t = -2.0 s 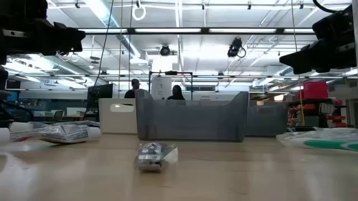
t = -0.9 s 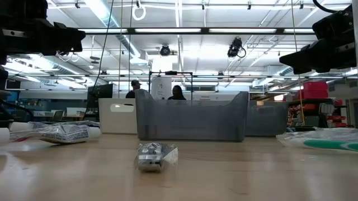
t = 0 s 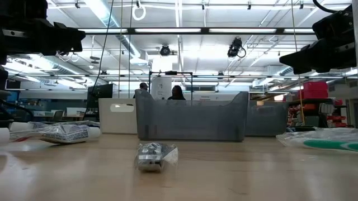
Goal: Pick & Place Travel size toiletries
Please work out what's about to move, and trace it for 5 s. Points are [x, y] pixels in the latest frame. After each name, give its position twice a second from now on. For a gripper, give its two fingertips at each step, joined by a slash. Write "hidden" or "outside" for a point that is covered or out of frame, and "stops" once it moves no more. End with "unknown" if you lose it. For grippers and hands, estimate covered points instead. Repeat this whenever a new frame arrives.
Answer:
robot's left gripper: [84, 35]/[83, 35] [84, 35]/[83, 34] [84, 35]/[83, 35] [84, 31]/[83, 31] [80, 21]/[79, 20] outside outside outside outside [135, 25]/[136, 24] [125, 34]/[125, 34]

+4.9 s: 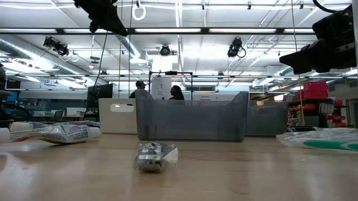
robot's left gripper: [126, 35]/[126, 35] [121, 41]/[121, 41] [108, 66]/[109, 66] [93, 70]/[97, 70] [86, 80]/[96, 81] [86, 94]/[96, 95] [87, 105]/[96, 107] [84, 115]/[92, 117] [79, 123]/[87, 125] [80, 128]/[88, 131] [82, 129]/[88, 130]

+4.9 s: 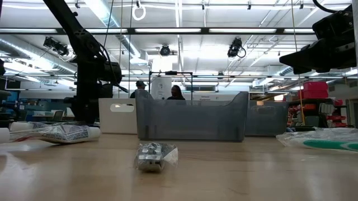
red toothbrush in clear wrapper: [73, 126] [73, 126] [74, 125] [74, 122] [80, 110] [100, 90] [119, 75] [133, 65] [152, 59] [174, 62] [185, 66]
robot's left gripper: [82, 129]/[88, 130] [84, 129]/[87, 130] [85, 130]/[86, 130] [79, 126]/[80, 126] [79, 115]/[80, 116] [106, 91]/[107, 90] [123, 75]/[124, 75] [137, 68]/[138, 68] [154, 61]/[155, 61] [174, 63]/[175, 63] [183, 66]/[184, 66]

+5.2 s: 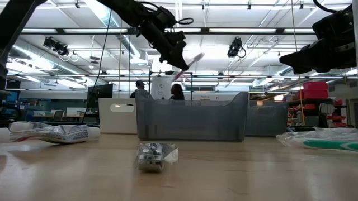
red toothbrush in clear wrapper: [187, 68] [191, 82] [191, 92] hidden hidden hidden hidden hidden hidden hidden hidden
robot's left gripper: [186, 69]/[187, 69] [192, 82]/[193, 82] [191, 93]/[192, 93] [189, 94]/[191, 94] [187, 95]/[191, 94] [190, 83]/[192, 82] [194, 74]/[194, 74] [186, 58]/[186, 58] [162, 59]/[162, 58] [141, 59]/[141, 59] [117, 67]/[117, 67]

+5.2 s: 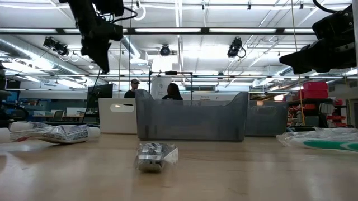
robot's left gripper: [106, 72]/[106, 72] [93, 80]/[93, 80] [73, 101]/[79, 101] [75, 103]/[87, 102] [81, 101]/[92, 101] [75, 106]/[86, 106] [69, 104]/[80, 105] [63, 111]/[75, 112] [69, 114]/[79, 114] [68, 120]/[79, 120] [70, 125]/[82, 126]

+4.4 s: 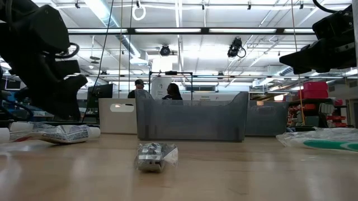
robot's left gripper: [68, 119]/[79, 119] [70, 123]/[82, 124] [68, 130]/[81, 131] [69, 129]/[81, 131] [70, 129]/[83, 131] [70, 130]/[82, 131] [68, 130]/[81, 131] [74, 130]/[81, 131] [75, 130]/[79, 130] [75, 130]/[78, 130] [74, 128]/[77, 128]

